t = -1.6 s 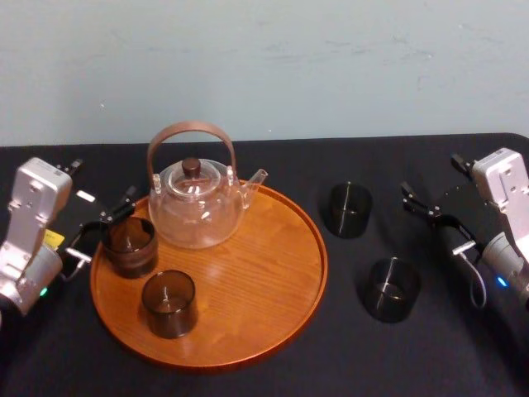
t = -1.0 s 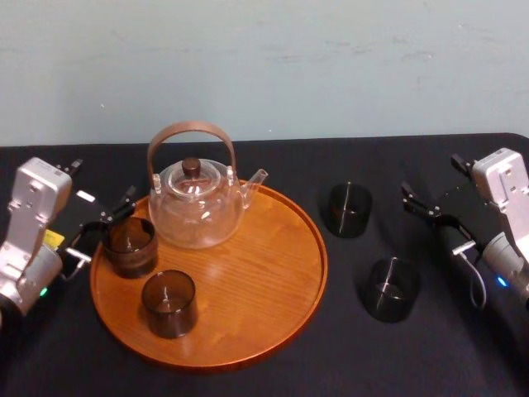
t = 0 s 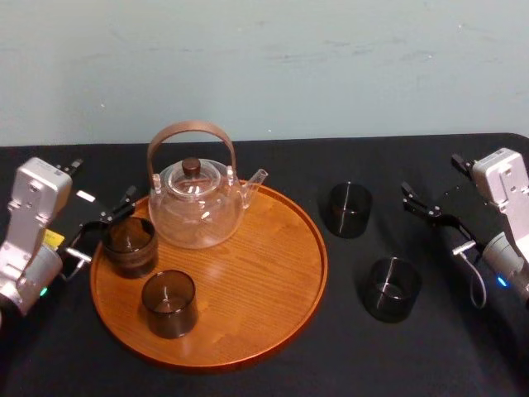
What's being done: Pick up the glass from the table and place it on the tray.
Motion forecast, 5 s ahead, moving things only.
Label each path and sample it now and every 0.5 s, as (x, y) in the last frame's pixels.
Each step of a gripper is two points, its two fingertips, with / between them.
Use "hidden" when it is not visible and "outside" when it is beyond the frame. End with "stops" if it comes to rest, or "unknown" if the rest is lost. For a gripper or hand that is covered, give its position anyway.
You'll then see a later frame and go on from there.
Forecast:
robot's right gripper: (407, 182)/(454, 158) (413, 186)/(460, 161) (427, 215)/(473, 188) (428, 247)/(472, 218) (407, 273)/(446, 239) (399, 285)/(437, 250) (393, 296)/(429, 262) (391, 295)/(428, 265) (389, 298)/(424, 269) (383, 287)/(419, 259) (376, 286)/(411, 257)

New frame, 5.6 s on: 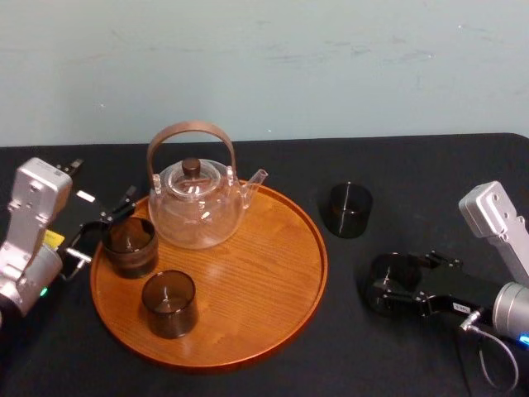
smoky glass cup: (393, 285) (390, 280) (370, 255) (320, 231) (277, 236) (259, 255) (257, 275) (257, 290) (259, 295) stops
robot's right gripper: (378, 284)/(409, 258) (378, 282)/(409, 256) (361, 255)/(390, 228) (307, 231)/(335, 199) (264, 236)/(290, 202) (245, 258)/(269, 222) (244, 281)/(267, 245) (244, 294)/(267, 259) (244, 299)/(267, 264) stops

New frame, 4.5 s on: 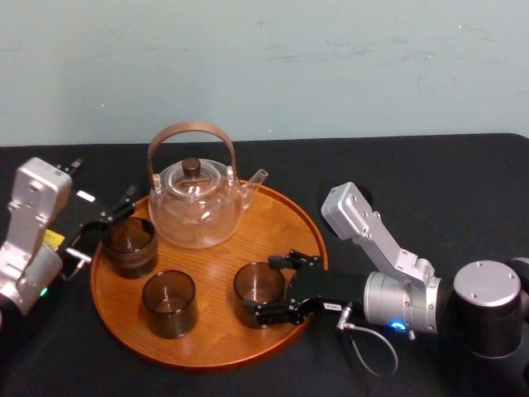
robot's right gripper: (244, 300)/(269, 262) (244, 300)/(269, 261) (268, 296)/(293, 255) (315, 288)/(340, 248) (361, 246)/(395, 217) (378, 227)/(417, 206) (366, 218)/(404, 198) (352, 207)/(389, 187) (344, 205)/(381, 185) (337, 203)/(373, 184) (332, 203)/(368, 183)

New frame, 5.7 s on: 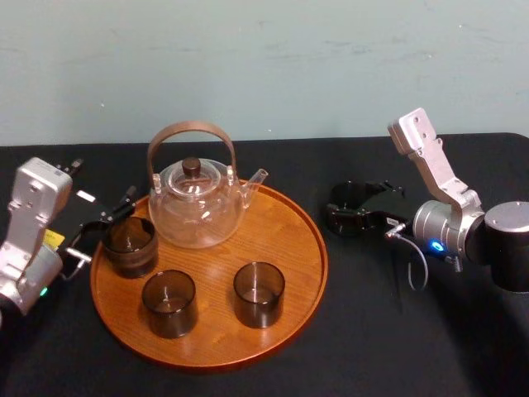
smoky glass cup: (349, 210) (349, 210) (344, 200) (339, 188) (322, 187) (287, 202) (275, 219) (278, 229) (280, 234) stops
robot's right gripper: (331, 206)/(367, 186) (333, 204)/(365, 187) (333, 204)/(365, 186) (332, 192)/(365, 172) (304, 177)/(335, 152) (263, 198)/(292, 170) (258, 220)/(285, 192) (262, 229)/(289, 202) (264, 235)/(291, 208) stops

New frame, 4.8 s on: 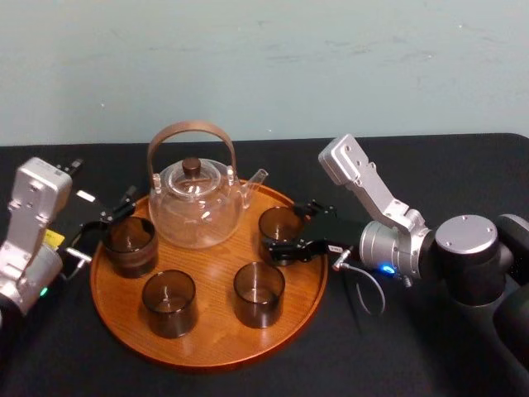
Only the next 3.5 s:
robot's right gripper: (264, 239)/(294, 208) (267, 236)/(297, 205) (296, 238)/(326, 206) (333, 211)/(367, 178) (363, 171)/(407, 148) (373, 178)/(417, 160) (372, 183)/(416, 165) (372, 182)/(416, 165)

